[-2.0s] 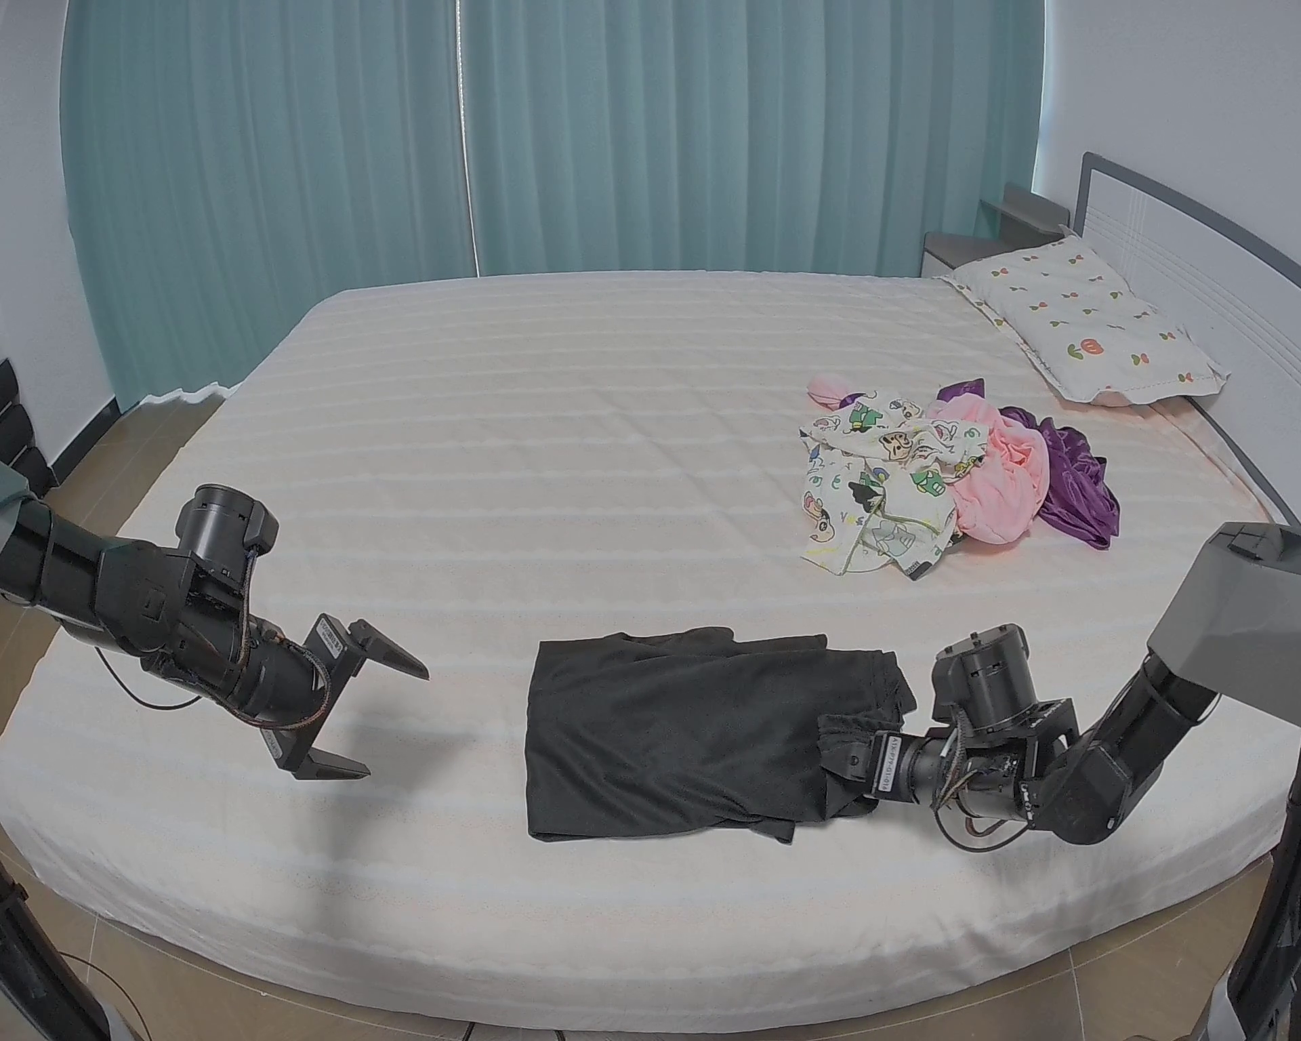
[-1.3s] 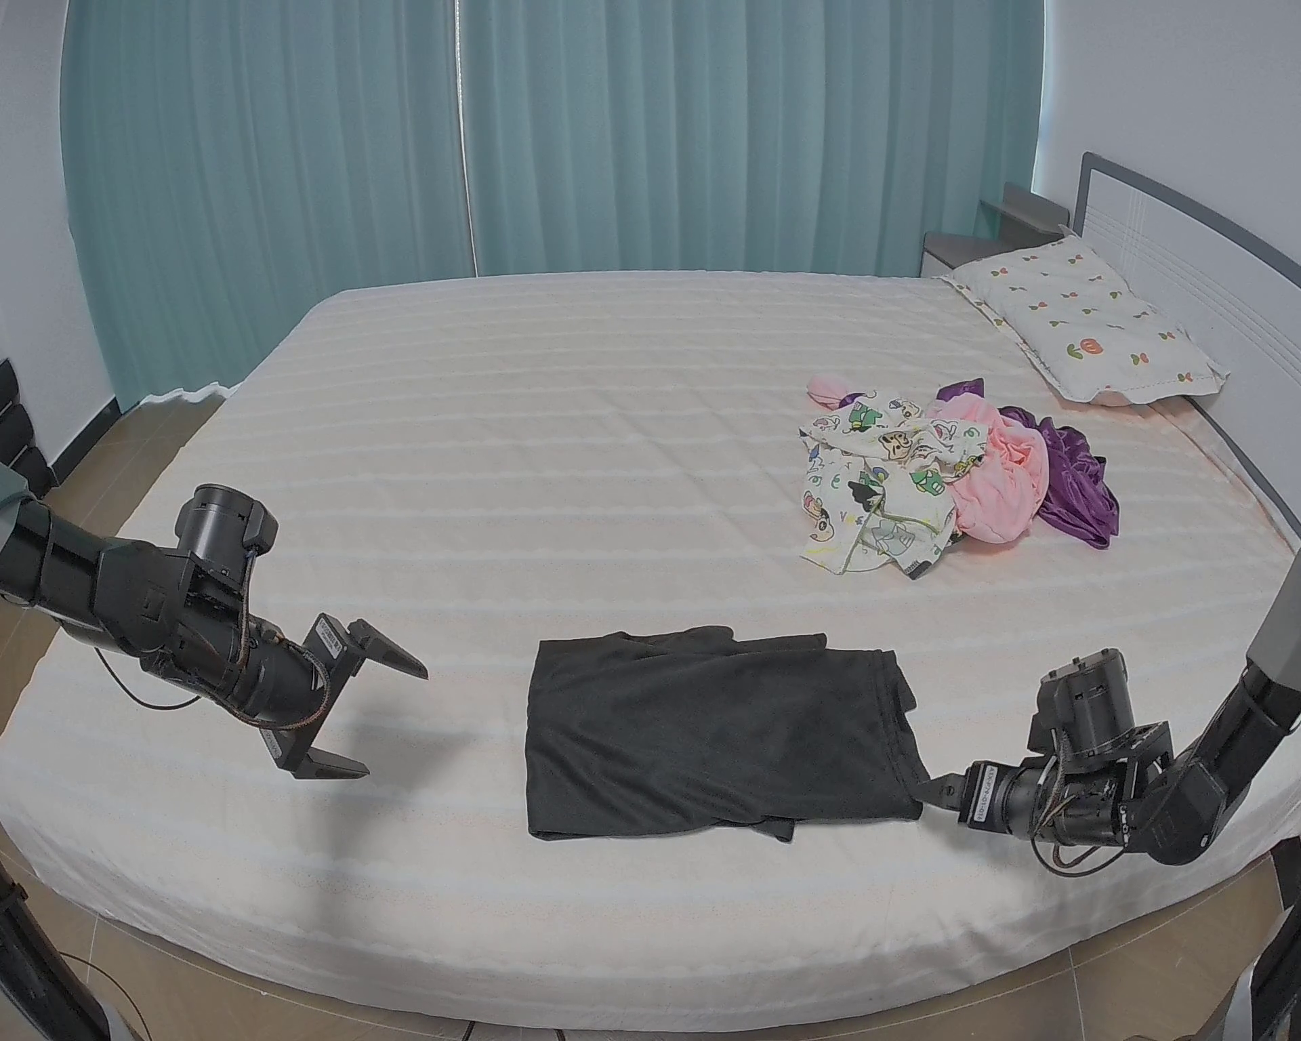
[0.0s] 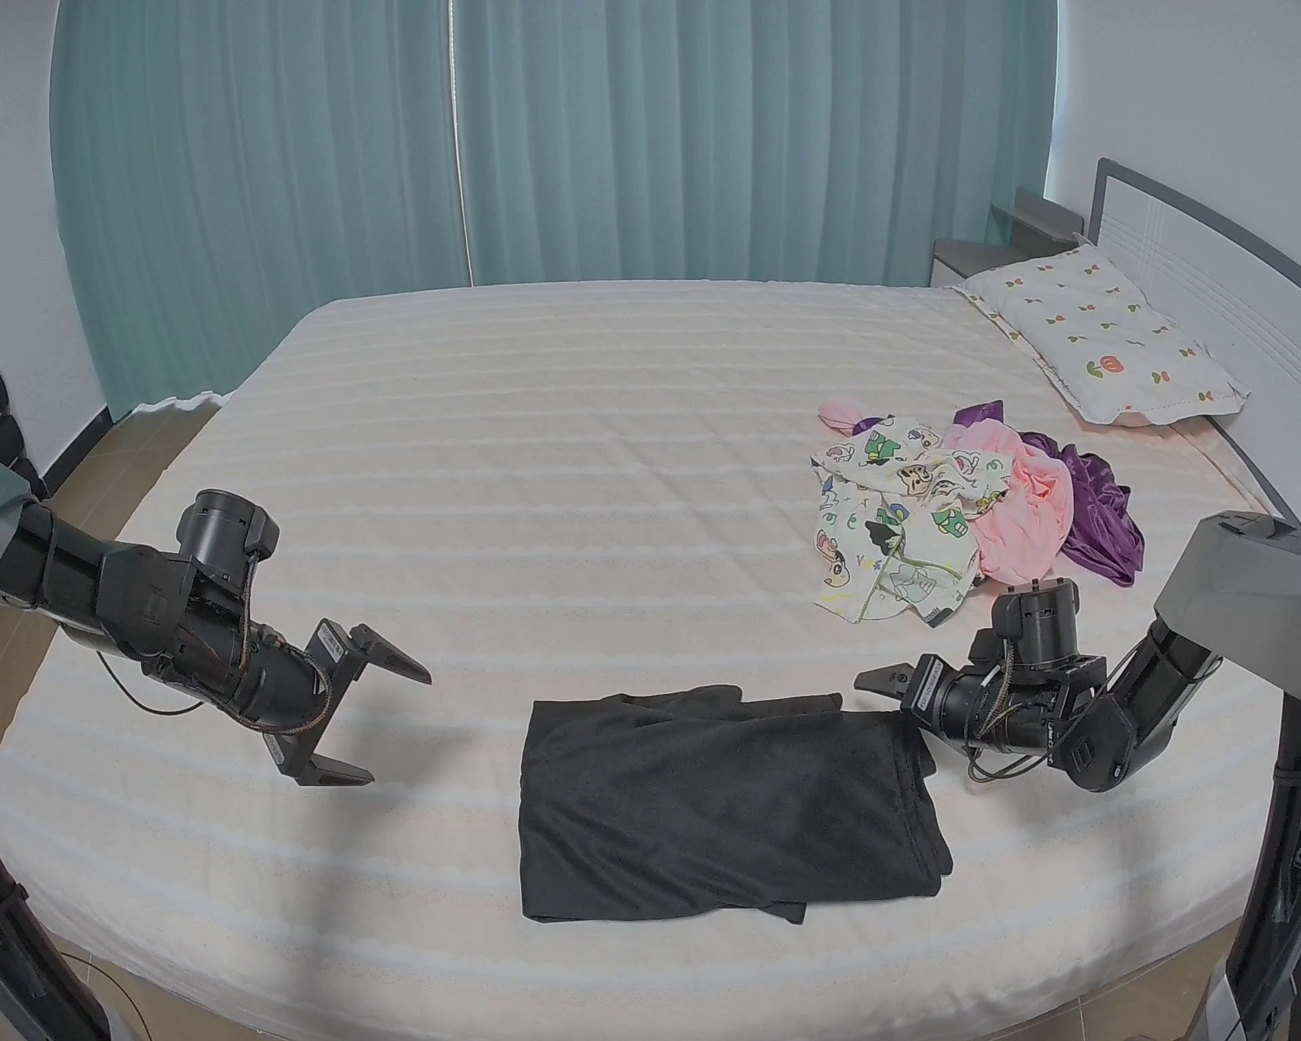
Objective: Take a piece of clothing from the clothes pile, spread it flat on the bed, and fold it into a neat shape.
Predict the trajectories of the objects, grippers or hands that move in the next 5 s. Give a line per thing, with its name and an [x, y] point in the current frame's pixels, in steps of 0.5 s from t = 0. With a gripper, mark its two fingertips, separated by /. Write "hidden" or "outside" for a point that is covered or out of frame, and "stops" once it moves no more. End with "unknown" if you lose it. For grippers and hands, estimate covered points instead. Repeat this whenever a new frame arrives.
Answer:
black trousers: [726, 805] [730, 801] [734, 799] [734, 799] [735, 799] [736, 800] [738, 801] [737, 801] [729, 802] [697, 808] [665, 814]
robot's left gripper: [373, 774]/[429, 680] [373, 775]/[429, 681] [374, 776]/[430, 682] [374, 777]/[430, 684] [374, 779]/[430, 685] [375, 779]/[431, 685] [376, 779]/[432, 685] [383, 785]/[441, 692] [418, 819]/[487, 730] [433, 819]/[505, 732] [419, 788]/[500, 743]
robot's right gripper: [861, 673]/[913, 711] [904, 665]/[907, 668] [914, 656]/[916, 659] [897, 634]/[943, 688] [893, 746]/[946, 776] [924, 809]/[935, 812] [947, 821]/[951, 822] [935, 817]/[984, 827] [949, 780]/[994, 812] [953, 789]/[998, 821] [954, 794]/[998, 826]

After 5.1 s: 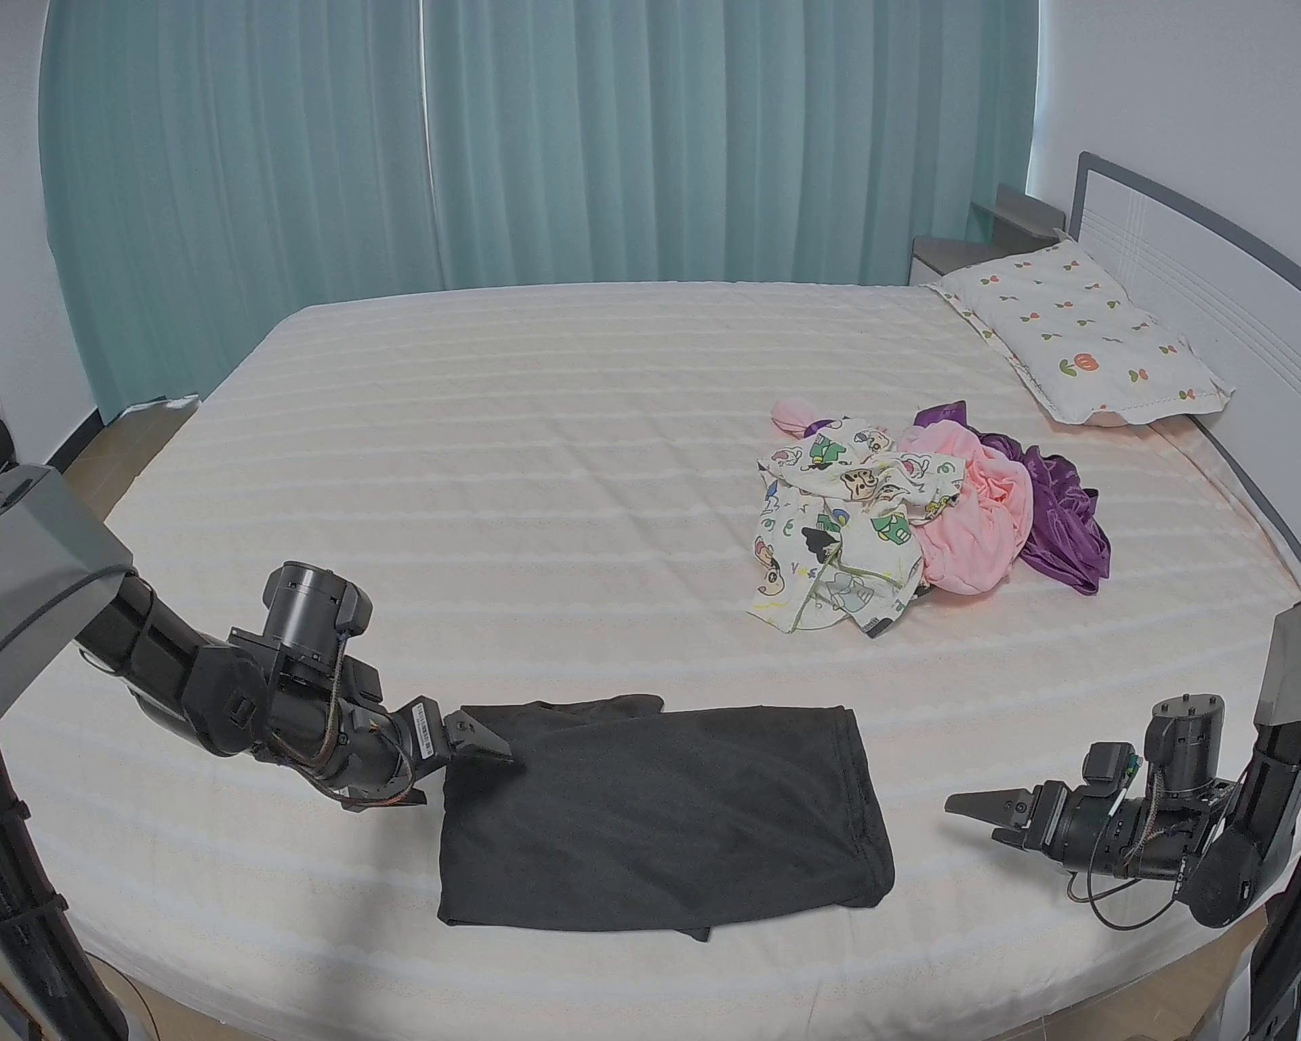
black trousers: [659, 815] [659, 815] [658, 815] [656, 815] [655, 813] [644, 821] [634, 828] [631, 837] [630, 842] stops
robot's left gripper: [425, 796]/[506, 752] [461, 801]/[542, 765] [502, 785]/[526, 774] [500, 789]/[507, 786] [485, 798]/[492, 795] [467, 798]/[473, 794] [453, 795]/[459, 791] [451, 806]/[459, 801] [406, 806]/[470, 762] [396, 790]/[455, 742] [397, 793]/[456, 746]
robot's right gripper: [953, 796]/[998, 827] [953, 796]/[998, 827] [954, 796]/[999, 827] [954, 797]/[999, 829] [954, 802]/[998, 834] [952, 804]/[997, 835] [951, 806]/[996, 837] [949, 807]/[995, 838] [885, 811]/[933, 838] [801, 859]/[855, 870] [846, 905]/[850, 905]

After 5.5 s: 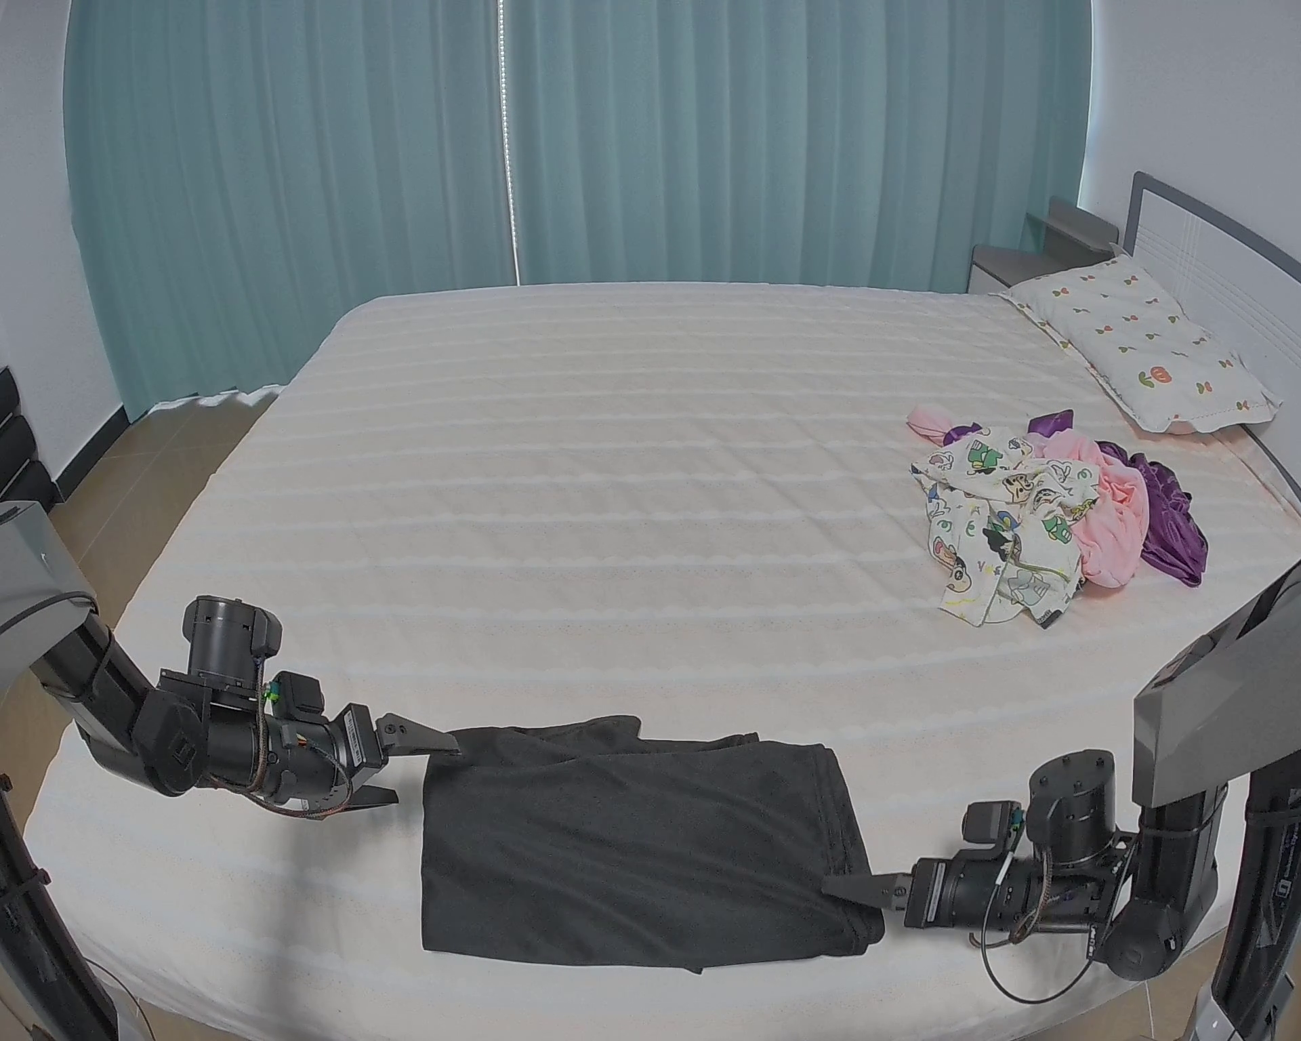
robot's left gripper: [397, 795]/[457, 747] [400, 797]/[459, 749] [401, 800]/[460, 752] [401, 801]/[461, 753] [401, 799]/[461, 750] [423, 760]/[475, 685] [454, 801]/[520, 740] [435, 763]/[496, 695] [311, 689]/[367, 618] [175, 743]/[211, 720] [105, 839]/[151, 874]
robot's right gripper: [832, 878]/[882, 882] [806, 746]/[861, 767] [802, 718]/[806, 721] [824, 700]/[826, 702] [818, 688]/[845, 710] [837, 666]/[885, 709] [846, 659]/[893, 703] [876, 629]/[920, 677] [1006, 593]/[1055, 627] [1160, 678]/[1207, 691] [1214, 845]/[1260, 816]

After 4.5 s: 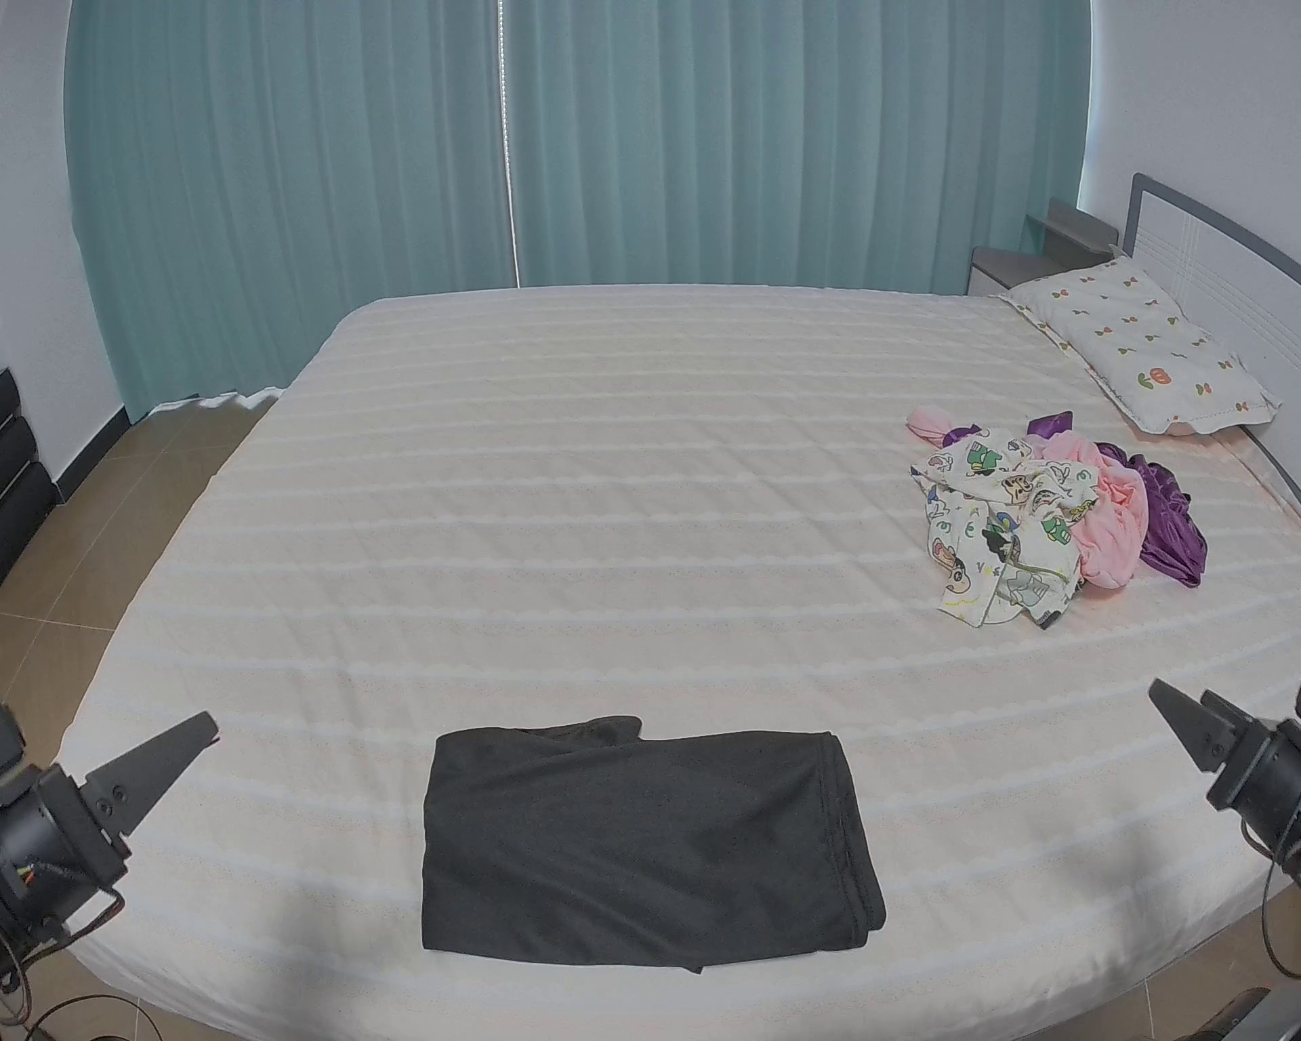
robot's left gripper: [175, 743]/[211, 720] [105, 839]/[151, 874] [33, 839]/[94, 855] [21, 853]/[100, 873] [55, 866]/[143, 908] [66, 868]/[160, 922] [58, 867]/[149, 912] stops
robot's right gripper: [1160, 678]/[1207, 691] [1214, 845]/[1260, 816] [1212, 891]/[1271, 840] [1221, 880]/[1286, 832] stops

